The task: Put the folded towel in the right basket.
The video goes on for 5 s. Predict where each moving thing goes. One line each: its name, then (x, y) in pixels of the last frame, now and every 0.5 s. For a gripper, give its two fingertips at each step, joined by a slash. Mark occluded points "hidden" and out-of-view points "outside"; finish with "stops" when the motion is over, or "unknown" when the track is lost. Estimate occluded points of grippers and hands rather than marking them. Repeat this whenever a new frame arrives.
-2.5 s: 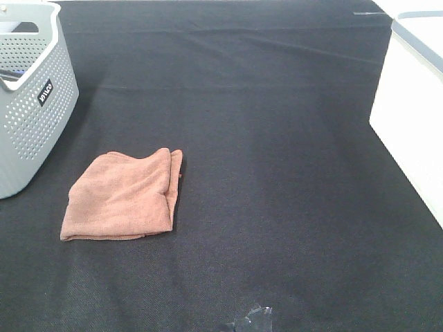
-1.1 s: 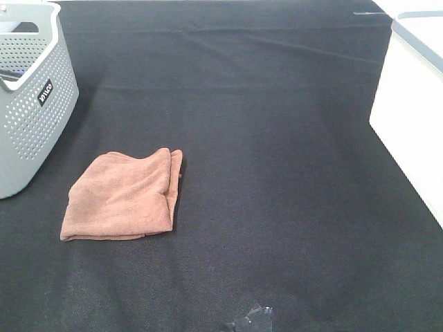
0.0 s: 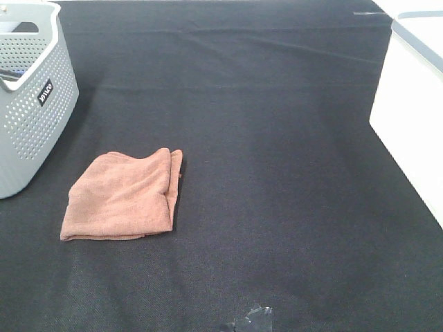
folded salmon towel: (123, 196) (123, 196) (123, 196) (123, 196) (123, 196) (123, 196) (123, 196) (123, 196) (118, 197) (109, 200) (202, 131)
black robot gripper: outside outside outside outside outside outside (190, 155)/(232, 177) (186, 158)/(223, 183) (105, 165)/(142, 184) (103, 192)/(116, 191) (194, 119)/(203, 119)

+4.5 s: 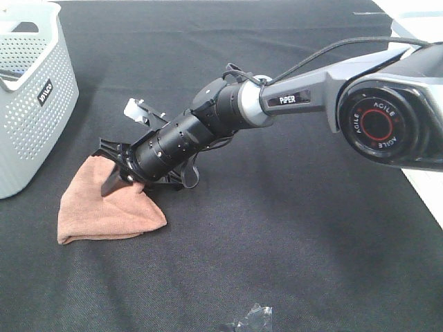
folded salmon towel: (108, 200) (208, 126) (309, 53) (436, 0) hidden hidden hidden hidden hidden hidden hidden
black robot gripper: (103, 194)/(114, 192) (200, 114)/(209, 114) (297, 34)/(304, 36) outside outside outside outside outside outside outside outside

